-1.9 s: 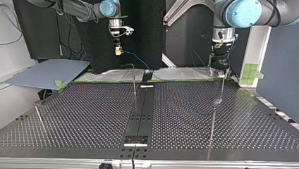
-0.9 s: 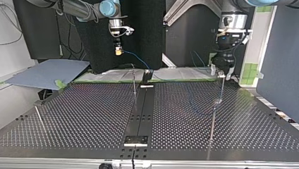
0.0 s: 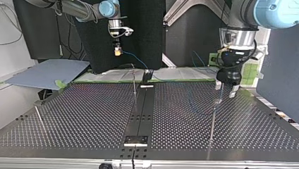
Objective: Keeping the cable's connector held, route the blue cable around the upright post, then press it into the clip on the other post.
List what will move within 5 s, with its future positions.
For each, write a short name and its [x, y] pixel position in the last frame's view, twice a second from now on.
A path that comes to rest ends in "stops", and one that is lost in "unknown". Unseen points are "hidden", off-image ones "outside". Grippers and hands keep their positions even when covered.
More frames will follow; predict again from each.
robot's left gripper: [226, 91] [232, 103] [234, 101] [232, 101] [229, 100] [224, 100] [220, 96] [217, 93] [218, 98] [225, 104] [233, 110]

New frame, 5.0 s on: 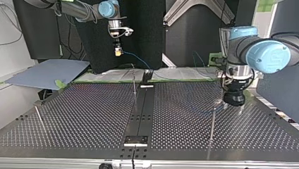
blue cable: [188, 84] [192, 85] [193, 87] [192, 90] [192, 90] [191, 90] [191, 91] [189, 91] stops
robot's left gripper: [233, 110] [246, 117] [246, 131] [247, 143] [235, 139] [234, 138] [230, 135] [230, 133] [224, 126] [217, 121] [222, 116]

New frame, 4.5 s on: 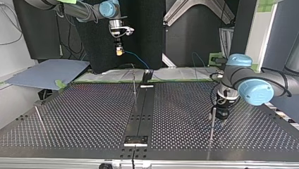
robot's left gripper: [217, 121] [222, 116] [219, 113] [221, 111] [221, 103] [226, 98] [227, 105] [217, 103] [218, 103] [230, 104] [228, 104]

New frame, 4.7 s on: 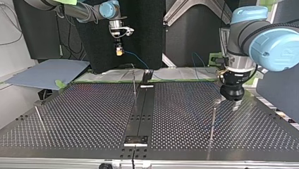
robot's left gripper: [230, 103] [226, 104] [211, 102] [192, 100] [181, 105] [190, 106] [194, 111] [194, 114] [196, 112] [195, 108] [193, 103]

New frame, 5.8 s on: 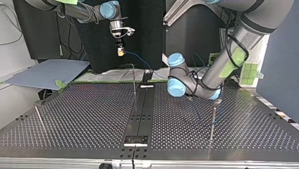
robot's left gripper: [192, 96] [189, 88] [186, 87] [182, 82] [171, 79] [163, 73] [156, 72] [150, 72] [146, 72] [148, 73] [147, 74]

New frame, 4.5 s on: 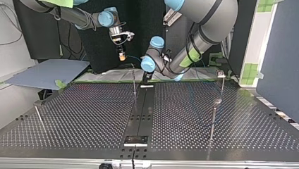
blue cable: [190, 89] [189, 89] [187, 89] [184, 89] [182, 88] [183, 87] [184, 87] [183, 87] [181, 88] [178, 88] [177, 88]
robot's left gripper: [148, 73] [147, 74] [146, 73] [144, 71] [142, 73] [141, 75] [144, 77] [145, 78] [145, 79] [143, 78] [142, 78]
robot's right gripper: [123, 57] [123, 57] [119, 58] [115, 61] [111, 63] [110, 66] [109, 67] [108, 68] [106, 70] [103, 71] [101, 73]

